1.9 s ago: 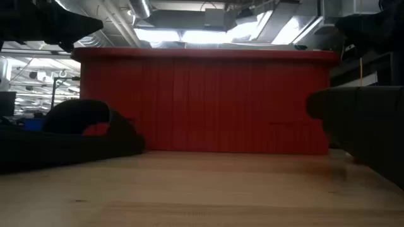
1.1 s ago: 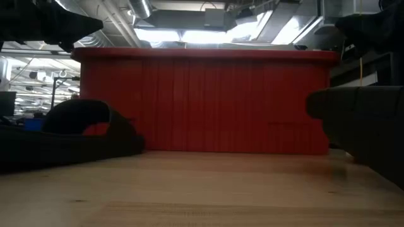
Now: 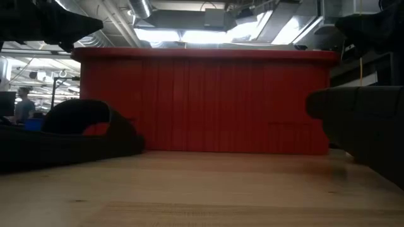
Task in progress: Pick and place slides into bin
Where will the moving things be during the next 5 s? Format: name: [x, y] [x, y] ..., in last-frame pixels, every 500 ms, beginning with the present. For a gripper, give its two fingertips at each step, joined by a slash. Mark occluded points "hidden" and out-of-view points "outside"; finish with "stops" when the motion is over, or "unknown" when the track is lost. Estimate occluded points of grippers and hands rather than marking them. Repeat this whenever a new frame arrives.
left gripper: [67, 51]/[71, 51] [67, 51]/[71, 51] [67, 51]/[71, 51] [67, 51]/[71, 51] [67, 50]/[72, 50] [68, 44]/[73, 44] [69, 38]/[74, 38] [69, 37]/[74, 37] [72, 32]/[77, 32] [77, 22]/[82, 22] [78, 20]/[83, 20]
right gripper: [343, 61]/[347, 61] [343, 61]/[347, 61] [343, 61]/[347, 61] [343, 61]/[347, 61] [343, 61]/[347, 62] [343, 63]/[348, 63] [343, 62]/[347, 63] [341, 49]/[345, 50] [338, 35]/[342, 35] [333, 20]/[337, 21] [332, 17]/[336, 18]

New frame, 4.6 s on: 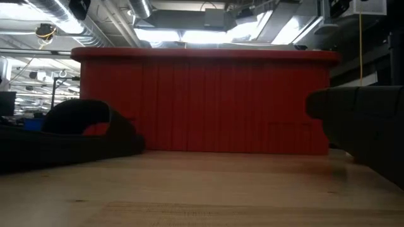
left gripper: [78, 20]/[83, 20] [78, 20]/[83, 20] [78, 20]/[83, 20] [82, 15]/[87, 15] [87, 13]/[92, 13] [89, 9]/[94, 9] outside outside outside outside outside
right gripper: [332, 17]/[336, 18] [332, 17]/[336, 18] [332, 17]/[336, 18] [332, 20]/[336, 20] [327, 18]/[331, 18] [323, 9]/[328, 9] outside outside outside outside outside

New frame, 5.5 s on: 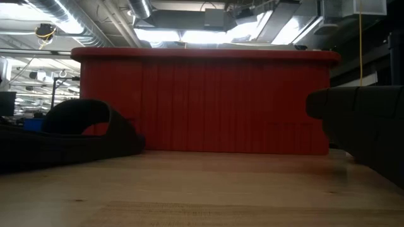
left gripper: outside outside outside outside outside [80, 23]/[85, 18] [88, 44]/[94, 26] [89, 71]/[88, 54] [92, 100]/[74, 102] [96, 116]/[75, 114] [99, 118]/[78, 115]

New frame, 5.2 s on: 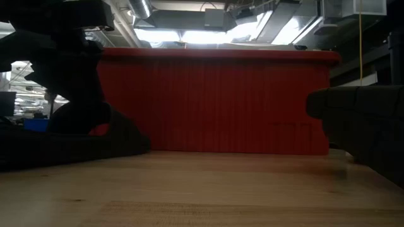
black slide sandal: [71, 139] [71, 139] [72, 132] [72, 116] [82, 77] [145, 20] [188, 3] [196, 2] [192, 5] [183, 8] [185, 14]
left gripper: [100, 119]/[79, 116] [96, 121]/[84, 119] [96, 116]/[89, 115] [100, 102]/[94, 101] [116, 64]/[111, 62] [162, 5]/[157, 4] outside outside outside outside outside

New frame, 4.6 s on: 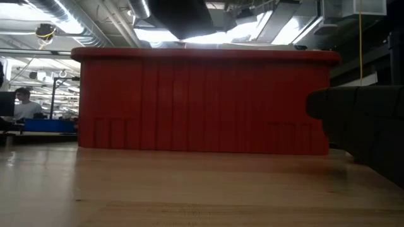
black slide sandal: [182, 9] [186, 15] [189, 21] [193, 26] [196, 37] [198, 46] hidden hidden hidden hidden hidden
left gripper: outside outside outside [197, 30]/[192, 30] [199, 44]/[194, 44] [201, 56]/[196, 56] [201, 67]/[196, 67] [202, 82]/[197, 82] [201, 89]/[196, 89] [201, 96]/[196, 96] [201, 104]/[196, 104]

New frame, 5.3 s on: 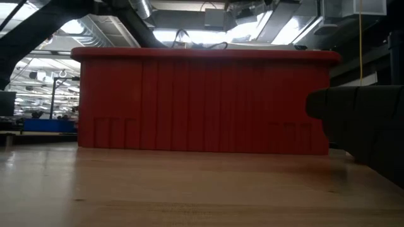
left gripper: [202, 110]/[197, 110] [206, 110]/[195, 110] [212, 110]/[191, 110] [214, 107]/[192, 107] [217, 99]/[195, 99] [219, 91]/[199, 92] [222, 75]/[204, 77] [226, 50]/[210, 51] [234, 25]/[217, 26] outside outside

